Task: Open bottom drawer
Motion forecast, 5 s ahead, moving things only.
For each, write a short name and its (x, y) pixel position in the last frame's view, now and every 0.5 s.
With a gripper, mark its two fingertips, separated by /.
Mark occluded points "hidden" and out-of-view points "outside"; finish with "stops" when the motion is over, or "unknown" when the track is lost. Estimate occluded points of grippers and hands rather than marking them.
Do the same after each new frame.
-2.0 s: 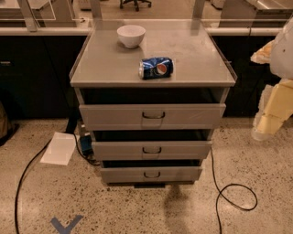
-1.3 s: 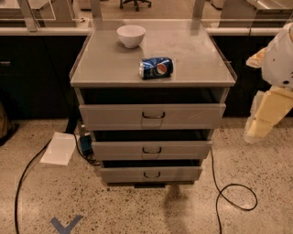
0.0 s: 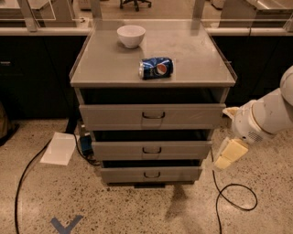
white robot gripper with yellow fingers: (224, 111)/(217, 167) (214, 121)/(204, 175) (202, 133)/(190, 185) (192, 152)/(178, 199) (190, 160)/(174, 204) (186, 162)/(171, 204) (174, 163)/(163, 202) (168, 166)/(158, 203) (167, 168)/(157, 204) (161, 169)/(152, 203) (158, 169)/(147, 201)

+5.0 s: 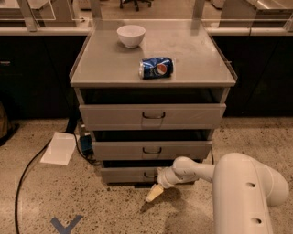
gray drawer with black handle: (152, 173) (152, 173) (152, 173) (152, 173) (152, 173) (152, 173) (152, 174) (152, 177) (152, 182) (152, 182) (152, 186)
white robot gripper with yellow fingers: (158, 169)/(147, 201) (156, 169)/(145, 199) (156, 168)/(145, 198) (156, 166)/(145, 196) (157, 163)/(145, 193) (157, 164)/(145, 194) (158, 165)/(145, 194) (159, 170)/(146, 201) (159, 177)/(146, 207) (158, 180)/(146, 212) (159, 185)/(148, 217)

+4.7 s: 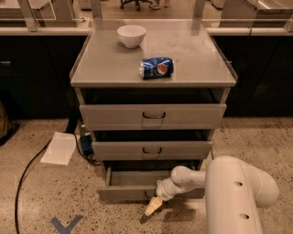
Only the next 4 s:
gray drawer with black handle: (152, 183) (152, 188) (152, 190) (152, 192) (153, 196) stops
white robot gripper with yellow fingers: (158, 181)/(146, 214) (159, 187)/(149, 219) (160, 192)/(149, 222) (159, 197)/(148, 225) (158, 203)/(148, 230) (159, 206)/(149, 232) (160, 208)/(150, 232) stops

